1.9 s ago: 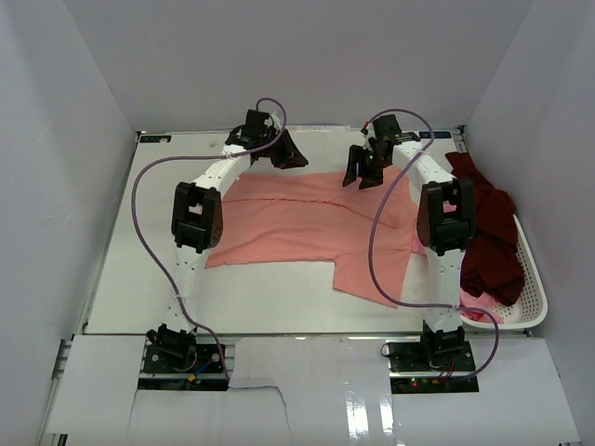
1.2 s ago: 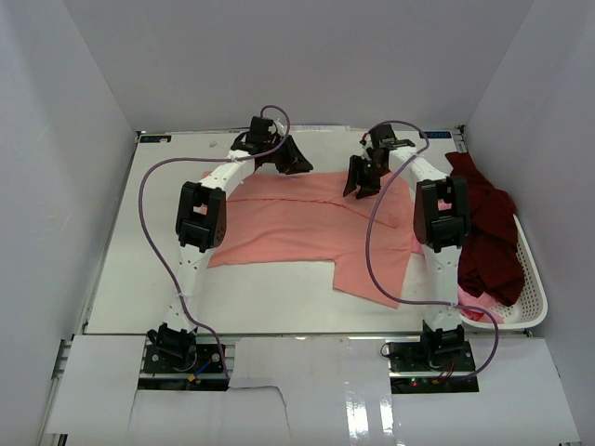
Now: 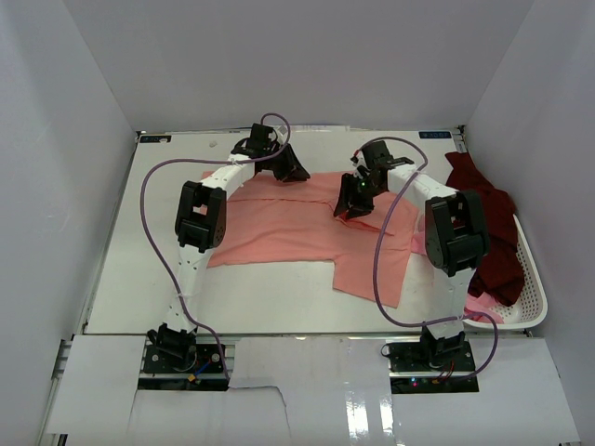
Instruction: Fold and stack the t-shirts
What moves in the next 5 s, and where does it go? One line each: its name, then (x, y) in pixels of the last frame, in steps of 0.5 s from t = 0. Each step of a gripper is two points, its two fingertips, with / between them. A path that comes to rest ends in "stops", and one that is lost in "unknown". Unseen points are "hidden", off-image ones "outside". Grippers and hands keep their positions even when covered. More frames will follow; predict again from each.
salmon pink t-shirt: (316, 225) (316, 225) (316, 225) (316, 225) (316, 225) (316, 225) (316, 224) (316, 213) (311, 203) stops
robot's left gripper: (307, 179)/(310, 177) (306, 181)/(309, 180) (281, 180)/(283, 177) (243, 177)/(246, 173) (235, 196)/(239, 193) (223, 197)/(227, 193) (220, 202)/(224, 199) (221, 191)/(225, 188) (213, 173)/(217, 169) (193, 171)/(201, 164) (201, 233)/(211, 219)
robot's right gripper: (335, 215)/(345, 217) (329, 213)/(340, 217) (330, 217)/(340, 220) (335, 210)/(345, 213) (362, 176)/(372, 180) (380, 178)/(391, 181) (384, 178)/(395, 181) (382, 167)/(394, 171) (379, 151)/(390, 156) (397, 130)/(409, 134) (381, 244)/(394, 250)

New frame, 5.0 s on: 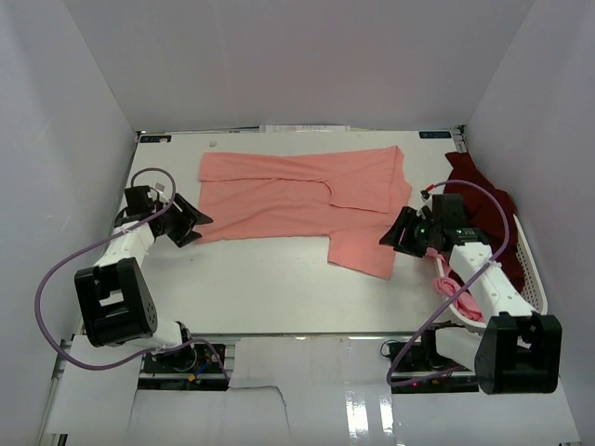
robot's left gripper: (201, 234)/(211, 220) (196, 232)/(205, 217) (189, 228)/(198, 213) (187, 229)/(196, 214) (187, 229)/(195, 214) (186, 229)/(195, 214) (185, 239)/(194, 223) (188, 247)/(194, 234) (190, 246)/(195, 233) (194, 242)/(197, 236) (196, 240)/(196, 240)
robot's right gripper: (381, 241)/(394, 247) (384, 274)/(396, 282) (382, 273)/(393, 280) (383, 271)/(383, 271) (382, 273)/(388, 277) (383, 274)/(383, 274) stops

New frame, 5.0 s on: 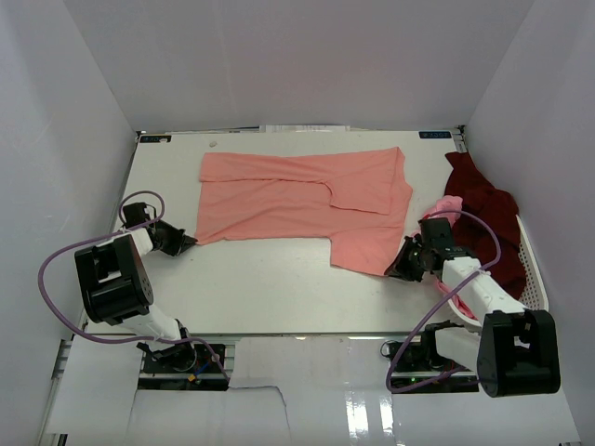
salmon pink t-shirt: (311, 203) (313, 205) (315, 209) (318, 214) (316, 212) (313, 206) (312, 199) (312, 195) stops
robot's left gripper: (196, 240)/(196, 240) (195, 239)/(195, 239) (193, 236)/(193, 236) (193, 238)/(193, 238) (194, 224)/(194, 224) (197, 219)/(197, 219) (194, 205)/(194, 205) (193, 193)/(193, 193) (197, 183)/(197, 183) (199, 174)/(199, 174) (199, 167)/(199, 167)
robot's right gripper: (387, 273)/(387, 273) (392, 272)/(392, 272) (398, 275)/(398, 275) (406, 279)/(406, 279) (399, 256)/(399, 256) (398, 229)/(398, 229) (403, 218)/(403, 218) (407, 204)/(407, 204) (405, 203)/(405, 203) (405, 196)/(405, 196) (405, 183)/(405, 183)

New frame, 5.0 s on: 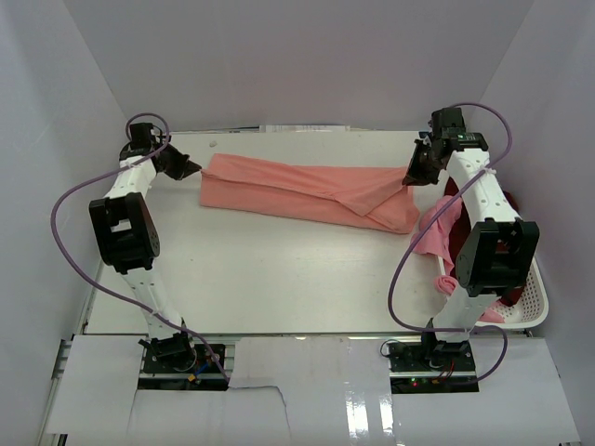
robot's left gripper: (199, 167)/(199, 167) (202, 172)/(202, 172) (204, 170)/(204, 170) (204, 168)/(204, 168) (206, 169)/(206, 169) (206, 183)/(210, 174) (192, 164)/(196, 152) (199, 179)/(202, 168) (217, 172)/(217, 172) (223, 176)/(223, 176) (225, 180)/(225, 180)
robot's right gripper: (405, 184)/(405, 184) (402, 184)/(402, 184) (399, 177)/(399, 177) (399, 180)/(399, 180) (401, 171)/(401, 171) (389, 166)/(401, 173) (382, 166)/(395, 173) (359, 178)/(369, 181) (352, 200)/(361, 202) stops

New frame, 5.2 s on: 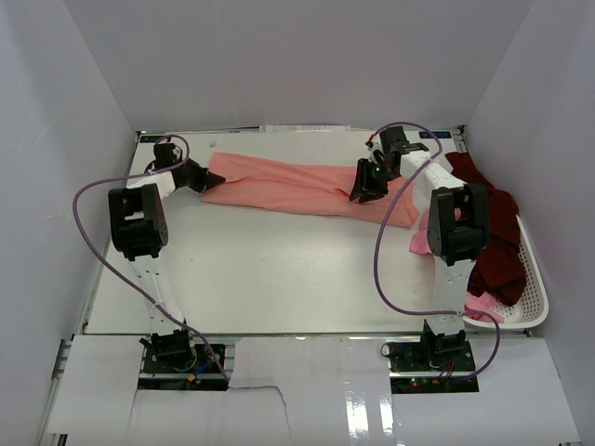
robot's left gripper: (225, 179)/(225, 179) (223, 173)/(223, 173) (220, 158)/(220, 158) (217, 175)/(217, 175) (221, 190)/(221, 190) (222, 186)/(222, 186) (221, 175)/(221, 175) (223, 171)/(223, 171) (219, 162)/(219, 162) (270, 185)/(270, 185) (289, 192)/(289, 192)
robot's right gripper: (351, 199)/(359, 201) (350, 199)/(358, 201) (350, 199)/(358, 201) (350, 200)/(357, 202) (349, 201)/(356, 202) (349, 203)/(357, 204) (349, 203)/(357, 204) (349, 202)/(358, 204) (352, 196)/(365, 197) (361, 209)/(375, 206) (357, 208)/(371, 204)

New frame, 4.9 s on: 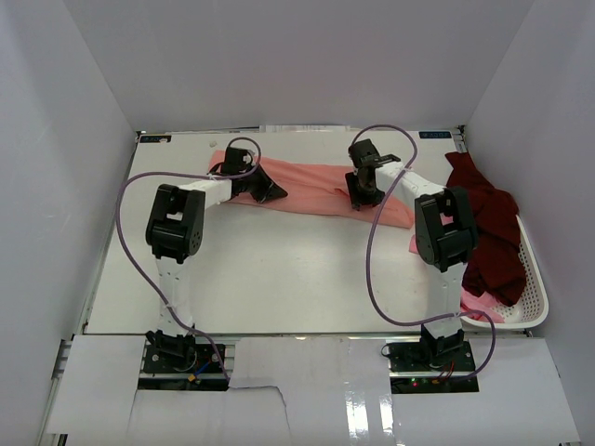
robot's left gripper: (287, 194)/(287, 194) (291, 189)/(291, 189) (289, 199)/(289, 199) (289, 201)/(289, 201) (289, 203)/(289, 203) (288, 204)/(288, 204) (287, 206)/(287, 206) (260, 186)/(260, 186) (239, 185)/(239, 185) stops
robot's right gripper: (359, 209)/(373, 205) (353, 202)/(366, 199) (359, 203)/(365, 202) (359, 187)/(362, 186) (354, 176)/(357, 175) (338, 162)/(356, 157) (341, 177)/(359, 174) (362, 202)/(362, 202) (353, 206)/(353, 206) (367, 214)/(367, 214) (388, 213)/(388, 213)

